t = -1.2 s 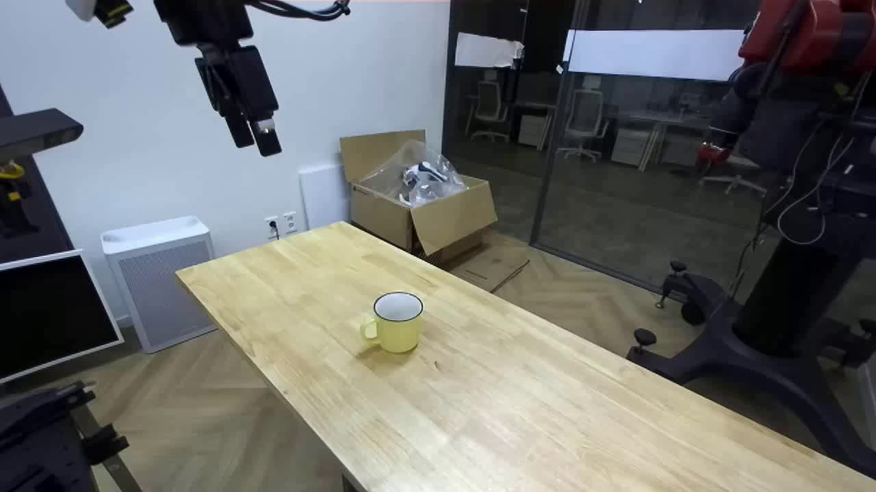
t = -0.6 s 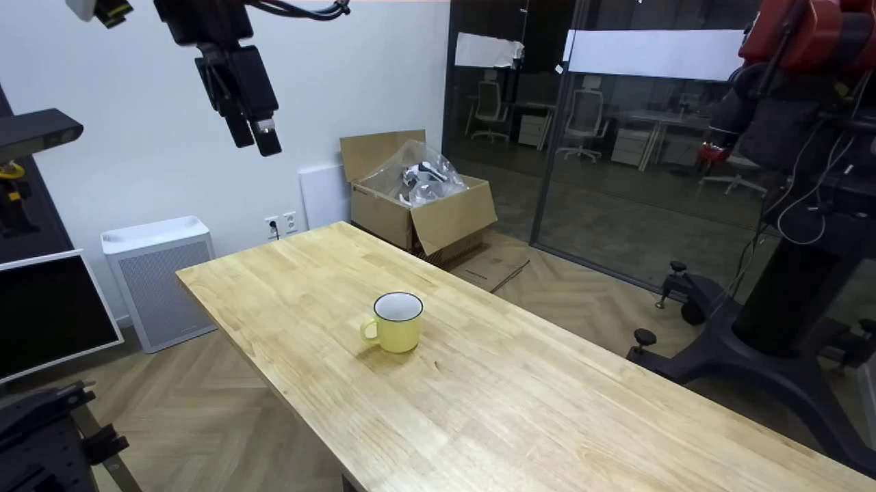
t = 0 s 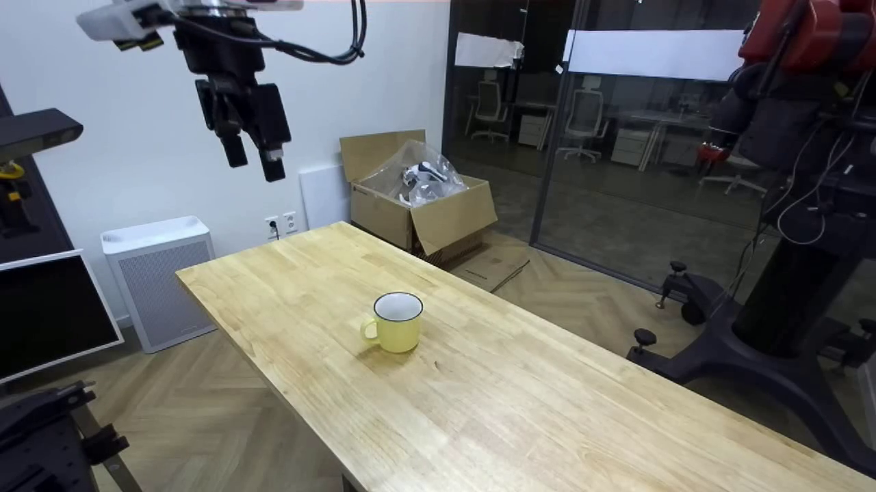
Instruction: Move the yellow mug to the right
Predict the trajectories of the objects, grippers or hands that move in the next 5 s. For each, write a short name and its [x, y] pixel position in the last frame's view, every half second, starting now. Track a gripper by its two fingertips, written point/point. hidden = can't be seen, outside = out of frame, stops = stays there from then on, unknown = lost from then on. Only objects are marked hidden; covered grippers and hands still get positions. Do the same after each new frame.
gripper: [276, 176]/[241, 163] [314, 223]/[266, 211] [344, 231]/[297, 224] [355, 247]/[313, 241] [354, 293]/[321, 283] [365, 306]/[334, 295] [386, 299]/[360, 282] [417, 312]/[393, 292] [416, 333]/[393, 313] [411, 335]/[400, 324] [406, 327]/[403, 324]

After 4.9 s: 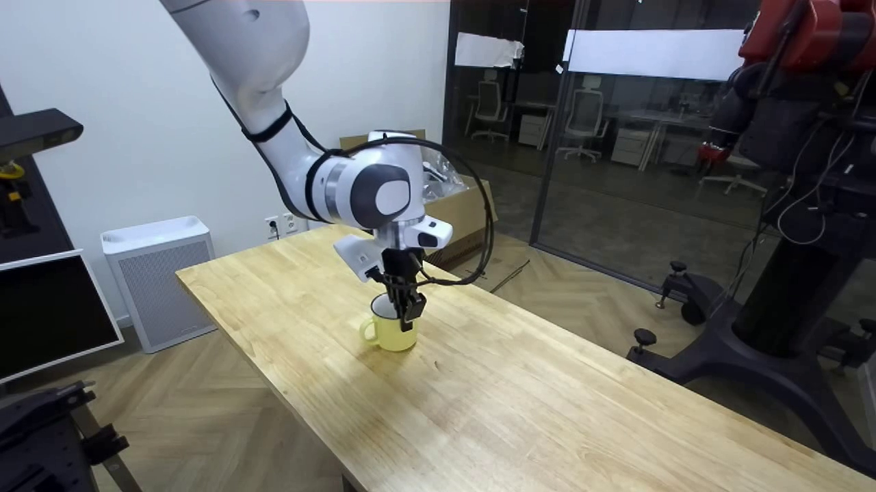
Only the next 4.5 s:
yellow mug: [393, 321] [393, 320] [417, 328] [442, 337] [464, 344] [472, 347] stops
gripper: [407, 329]/[404, 326] [406, 327]/[403, 324] [413, 330]/[411, 327] [446, 342]/[445, 339] [471, 356]/[471, 352] [474, 358]/[474, 354] [475, 358]/[475, 355] stops

